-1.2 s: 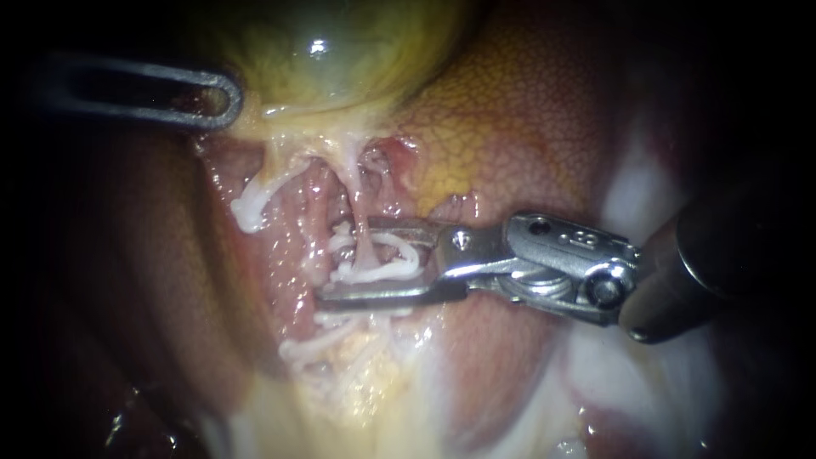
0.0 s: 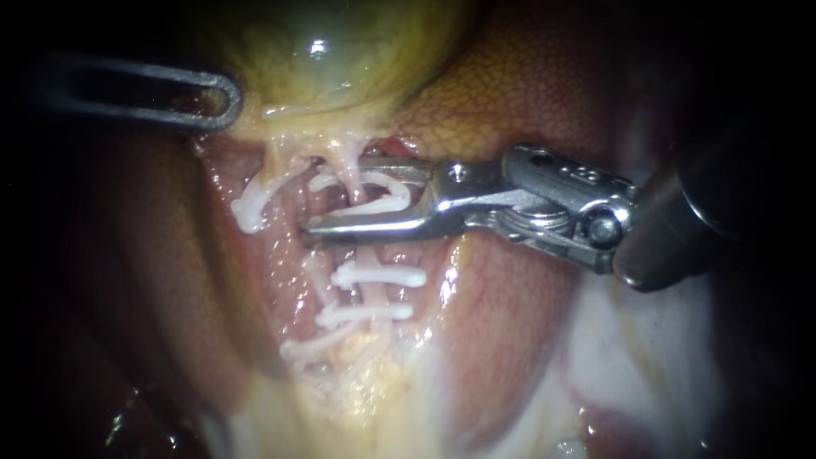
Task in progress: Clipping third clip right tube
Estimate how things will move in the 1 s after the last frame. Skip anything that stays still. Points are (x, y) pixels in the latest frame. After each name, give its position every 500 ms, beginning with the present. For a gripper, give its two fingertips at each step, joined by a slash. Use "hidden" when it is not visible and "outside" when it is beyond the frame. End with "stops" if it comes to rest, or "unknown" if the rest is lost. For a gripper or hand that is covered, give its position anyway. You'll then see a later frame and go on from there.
white surgical clip: (361, 196) (345, 198) (337, 203)
right gripper (clip applier): (303, 232)/(315, 168) (293, 233)/(294, 174) (280, 230)/(281, 190)

